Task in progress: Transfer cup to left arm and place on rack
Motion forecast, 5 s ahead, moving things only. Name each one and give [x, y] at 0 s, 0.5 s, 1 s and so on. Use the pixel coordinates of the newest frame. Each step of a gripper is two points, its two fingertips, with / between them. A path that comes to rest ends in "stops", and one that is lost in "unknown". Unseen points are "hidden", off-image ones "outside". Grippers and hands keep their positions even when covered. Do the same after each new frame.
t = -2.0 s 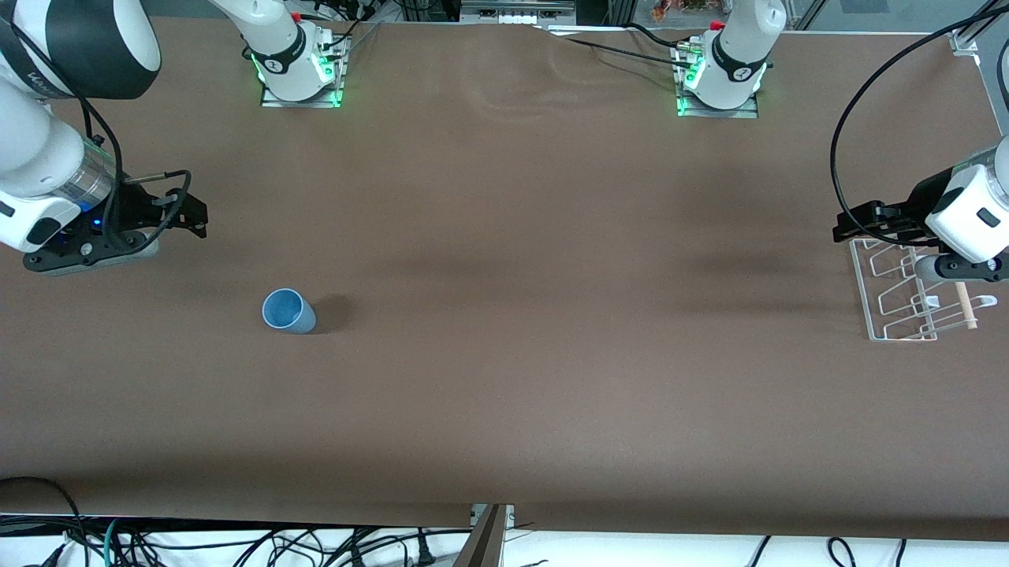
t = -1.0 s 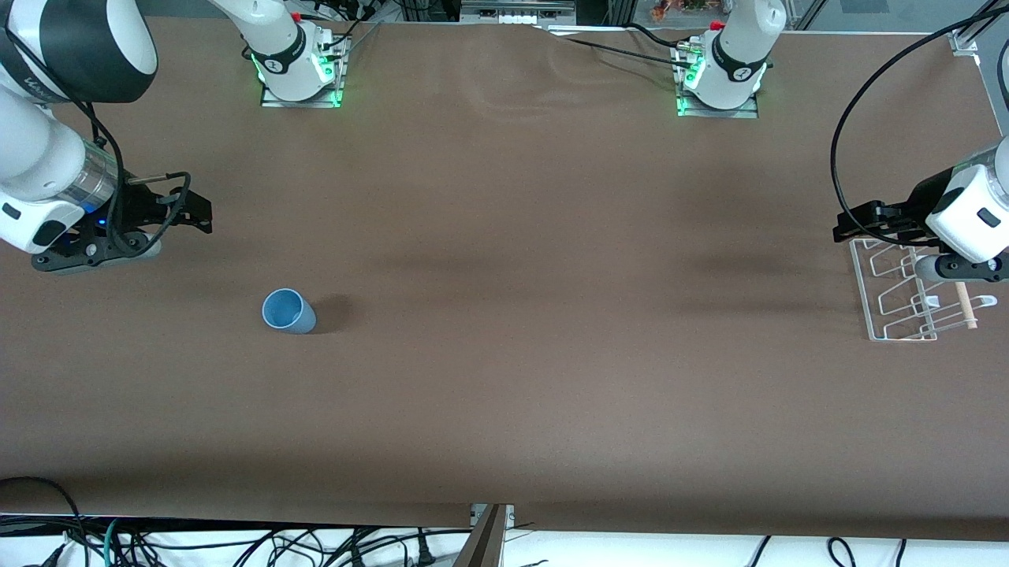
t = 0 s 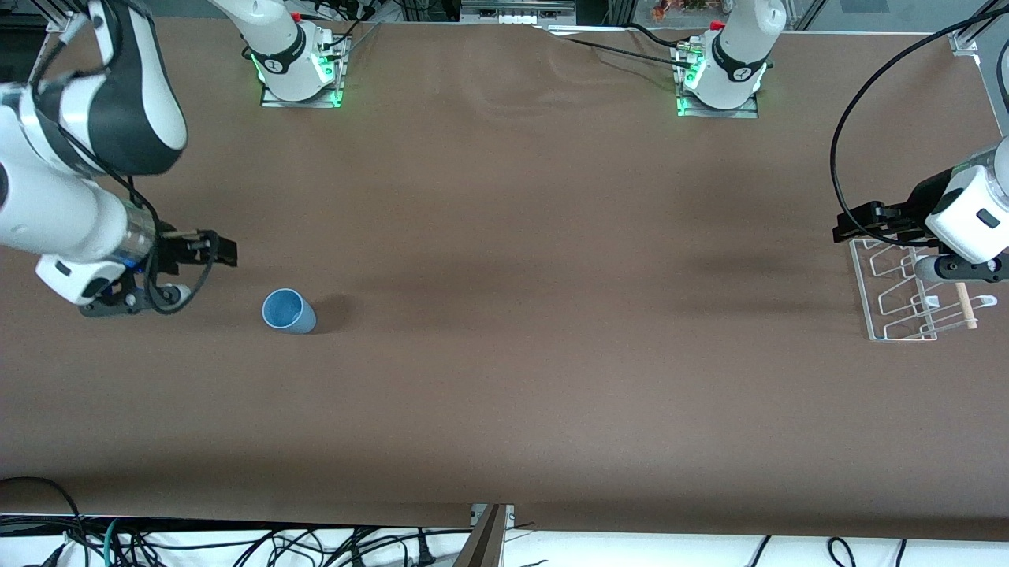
blue cup: [288, 312] [288, 312] [288, 312] [291, 311] [319, 303] [411, 277] [495, 254] [576, 231] stops
robot's left gripper: [837, 235]/[896, 236] [836, 235]/[896, 236] [836, 236]/[895, 236] [836, 236]/[895, 236] [836, 236]/[895, 236] [836, 236]/[895, 236] [818, 240]/[874, 246] [791, 258]/[826, 291] [716, 264]/[739, 314] [646, 258]/[655, 316] [609, 221]/[610, 282]
robot's right gripper: [178, 269]/[232, 261] [221, 311]/[267, 300] [233, 316]/[277, 305] [255, 315]/[284, 308] [300, 308]/[302, 308] [405, 267]/[407, 268] [543, 237]/[544, 238] [566, 221]/[568, 222] stops

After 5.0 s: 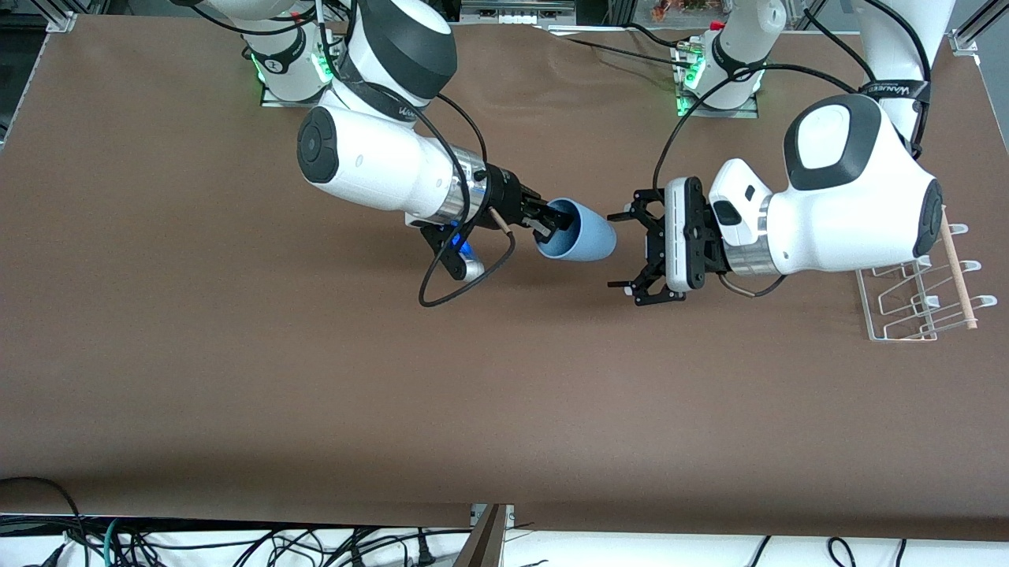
blue cup: [577, 232] [577, 232] [577, 232] [572, 233] [579, 238] [629, 255] [755, 266] [855, 274] hidden hidden hidden
robot's left gripper: [609, 221]/[610, 282] [593, 207]/[591, 267] [583, 210]/[582, 268] [579, 216]/[579, 262] [575, 214]/[576, 258] [619, 230]/[623, 273] [770, 238]/[779, 282] [895, 241]/[915, 282] [989, 240]/outside outside [979, 288]/[993, 326]
robot's right gripper: [567, 220]/[568, 221] [567, 220]/[569, 221] [567, 220]/[569, 221] [563, 220]/[567, 224] [494, 201]/[523, 231] [320, 214]/[352, 244] [197, 235]/[243, 252] [166, 223]/[221, 228] [143, 214]/[198, 215] [134, 216]/[190, 215] [133, 218]/[190, 217]

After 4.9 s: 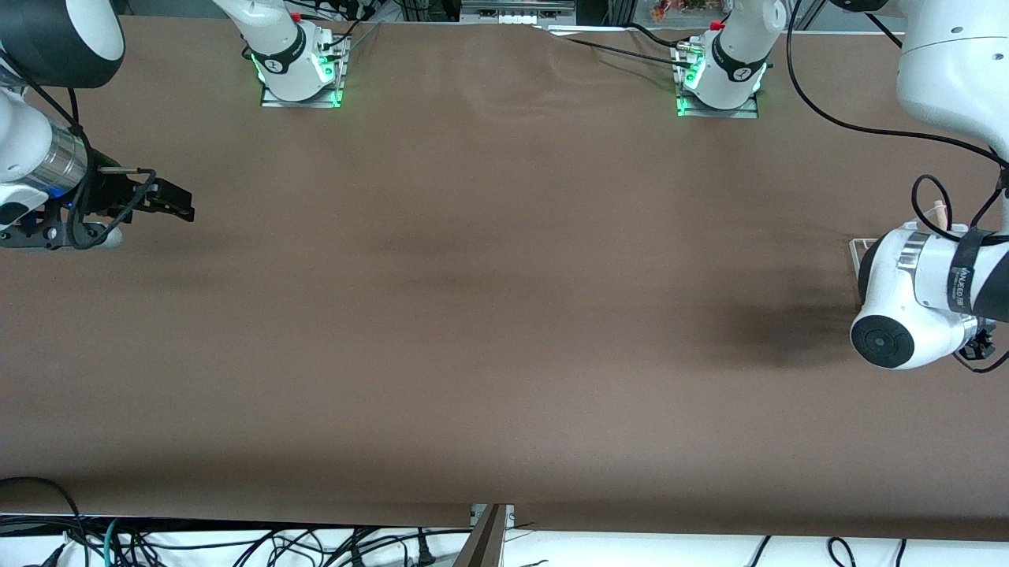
blue cup: hidden hidden hidden hidden hidden [924, 271] [930, 268] [929, 266] [911, 271] [907, 272] [902, 272]
robot's left gripper: [979, 288]/[992, 326] [978, 289]/[992, 328] [991, 286]/[1004, 326] [991, 257]/[1002, 294] [970, 241]/[981, 277] [982, 238]/[995, 272] [993, 231]/[1005, 267] [991, 228]/[1003, 262] [965, 236]/[976, 269] [965, 233]/[982, 278] [967, 235]/outside

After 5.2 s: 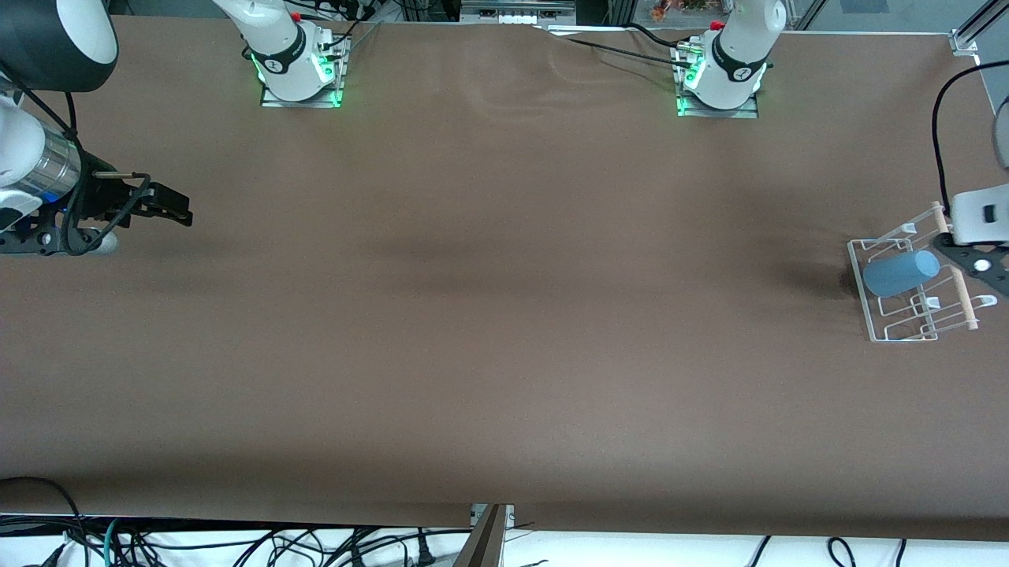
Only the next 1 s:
robot's left gripper: [962, 229]/outside [918, 235]/[986, 246] [866, 212]/[931, 210]

